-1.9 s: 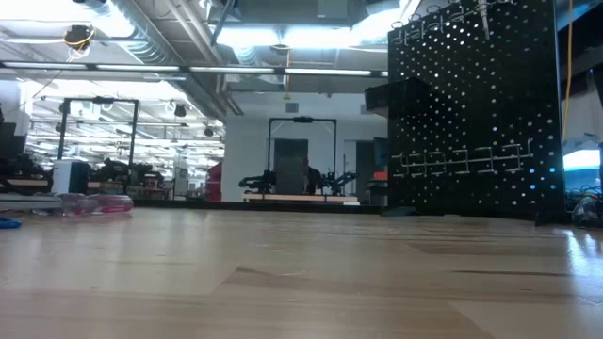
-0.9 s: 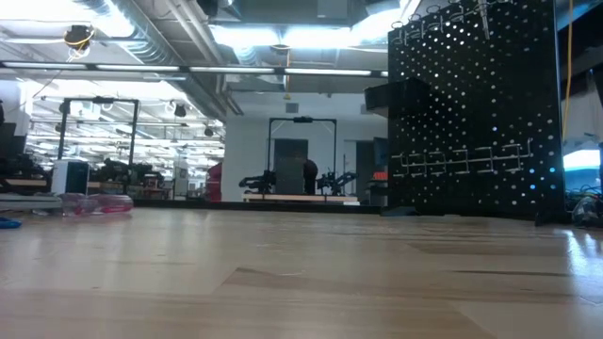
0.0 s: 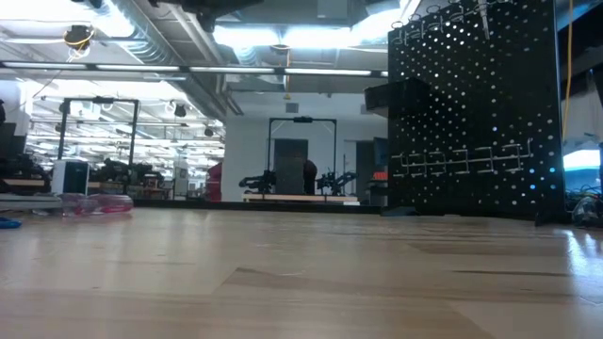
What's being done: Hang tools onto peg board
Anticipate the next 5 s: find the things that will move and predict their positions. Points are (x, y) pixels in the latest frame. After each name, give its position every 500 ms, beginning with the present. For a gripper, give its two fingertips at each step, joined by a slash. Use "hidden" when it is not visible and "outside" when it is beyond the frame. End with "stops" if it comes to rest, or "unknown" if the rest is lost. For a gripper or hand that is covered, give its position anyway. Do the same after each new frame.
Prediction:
robot's left gripper: outside (260, 6)/(260, 3) (259, 10)/(259, 7) (259, 12)/(258, 9) (257, 19)/(257, 16) (258, 18)/(257, 15) outside outside outside outside outside

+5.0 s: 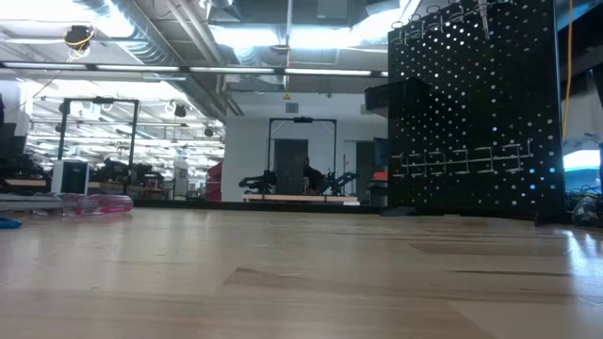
grey and black screwdriver: (290, 8) (347, 6) (389, 4) (415, 4) (416, 4) (415, 4) (396, 5) (349, 7) (311, 10) (305, 13) (299, 13)
robot's right gripper: outside outside (477, 36)/(484, 60) (466, 63)/(475, 75) (465, 62)/(475, 76) (464, 60)/(474, 75) (464, 59)/(474, 74) (458, 32)/(468, 52) (442, 7)/(458, 32) outside outside

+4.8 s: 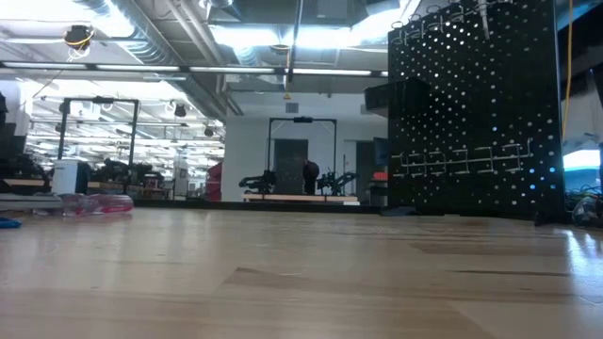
robot's left gripper: outside outside outside outside (277, 8)/outside (280, 22)/(272, 8) (280, 21)/(273, 7) (280, 20)/(273, 5) stops

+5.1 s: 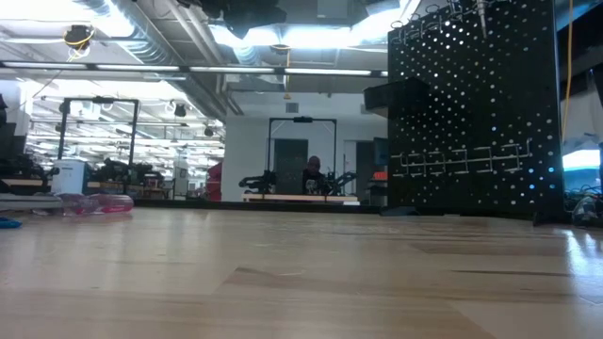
robot's left gripper: (282, 17)/(274, 2) (282, 17)/(275, 2) (281, 16)/(274, 1) (282, 16)/(274, 1) (282, 16)/(274, 1) (282, 16)/(274, 1) (282, 15)/(274, 0) (283, 16)/(275, 0) (281, 19)/(273, 4) (237, 4)/outside (227, 22)/(213, 9)
robot's right gripper: outside outside outside outside outside outside outside outside outside outside (367, 125)/(365, 120)

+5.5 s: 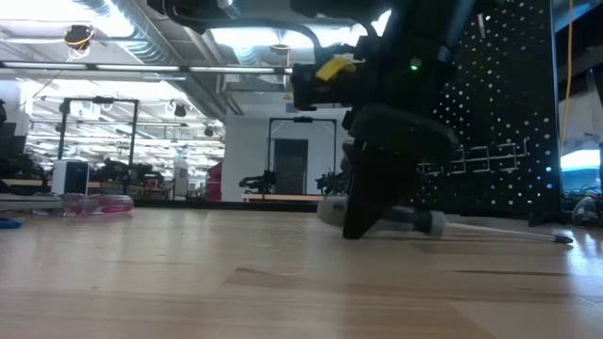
robot's left gripper: (226, 23)/(212, 11) (226, 24)/(211, 11) (231, 40)/(220, 29) (267, 128)/(265, 123) (275, 152)/(276, 148) (300, 141)/(303, 135) (340, 144)/(348, 141) (350, 168)/(358, 167) (340, 169)/(347, 168) (306, 183)/(312, 180) (305, 161)/(310, 156)
robot's right gripper: (345, 223)/(346, 213) (345, 157)/(348, 149) (400, 59)/(416, 58) (476, 151)/(507, 143) (526, 199)/(571, 194) (522, 197)/(563, 188) (490, 156)/(522, 151) (479, 155)/(510, 154) (494, 161)/(529, 160) (502, 191)/(545, 195) (495, 198)/(538, 202)

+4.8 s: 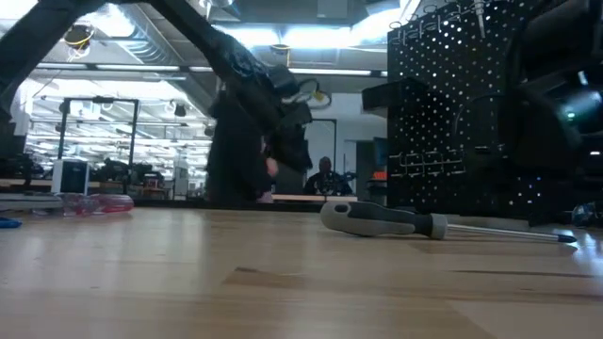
black pegboard: (469, 107) (469, 107) (464, 107) (451, 107) (442, 107) (427, 109) (410, 110) (405, 111) stops
robot's left gripper: (303, 169)/(309, 165) (309, 164)/(314, 159) (319, 163)/(321, 157) (312, 168)/(313, 161) (289, 177)/(289, 171) (265, 183)/(265, 175) (256, 184)/(255, 176) (253, 184)/(252, 176) (253, 183)/(252, 176) (252, 171)/(250, 162) (249, 88)/(241, 72)
robot's right gripper: (496, 198)/(539, 202) (497, 207)/(540, 210) (499, 215)/(536, 216) (498, 214)/(523, 215) (490, 212)/(508, 211) (478, 209)/(492, 208) (464, 209)/(477, 207) (460, 208)/(473, 206) (460, 188)/(482, 178) (468, 121)/(489, 107) (453, 81)/(462, 75)

